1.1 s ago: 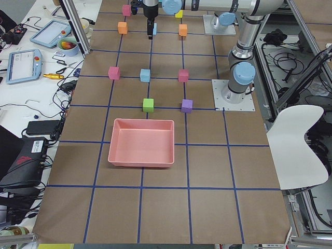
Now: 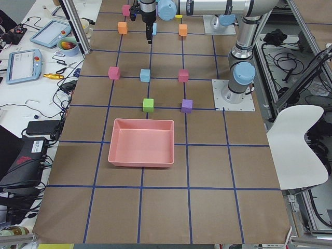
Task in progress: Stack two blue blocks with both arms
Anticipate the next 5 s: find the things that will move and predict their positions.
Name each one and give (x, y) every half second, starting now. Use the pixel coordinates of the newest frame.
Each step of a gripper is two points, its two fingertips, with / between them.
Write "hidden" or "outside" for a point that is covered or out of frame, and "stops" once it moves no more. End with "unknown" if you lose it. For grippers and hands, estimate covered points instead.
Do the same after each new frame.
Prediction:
light blue block: (145, 75) (145, 75) (145, 75) (145, 75) (145, 75) (145, 75) (145, 75) (145, 75) (143, 71) (140, 66) (139, 63)
light blue block: (153, 29) (153, 29) (153, 29) (153, 29) (153, 29) (153, 29) (152, 28) (151, 27) (150, 36) (149, 44) (149, 48)
left gripper: (150, 44)/(150, 37) (148, 54)/(148, 48) (146, 65)/(147, 58) (145, 74)/(145, 67) (144, 76)/(144, 70) (143, 78)/(144, 72) (143, 78)/(144, 73) (143, 77)/(144, 73) (141, 73)/(141, 69) (138, 68)/(139, 64) (137, 65)/(137, 61)
right gripper: outside outside outside (148, 15)/(148, 11) (149, 22)/(149, 17) (151, 28)/(151, 24) (150, 29)/(150, 25) (149, 28)/(149, 25) (149, 37)/(149, 33) (148, 45)/(148, 41) (148, 50)/(148, 46)

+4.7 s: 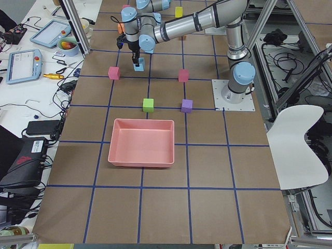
light blue block: (139, 64) (139, 62) (139, 60) (141, 57) (144, 51) (146, 48) (148, 45) (150, 42) stops
left gripper: (137, 66)/(137, 62) (137, 64)/(137, 60) (137, 62)/(137, 58) (139, 58)/(139, 54) (142, 53)/(143, 49) (144, 50)/(145, 45) (147, 47)/(147, 43) (149, 44)/(149, 40) (149, 45)/(149, 40) (149, 46)/(149, 40) (147, 41)/(148, 36)
right gripper: (147, 49)/(148, 45) (148, 51)/(148, 46) (149, 52)/(149, 47) (149, 47)/(149, 42) (147, 36)/(148, 31) (147, 32)/(147, 26) (147, 28)/(147, 23) (147, 25)/(147, 20) (147, 24)/(147, 19) (147, 22)/(147, 17) (147, 18)/(147, 13)

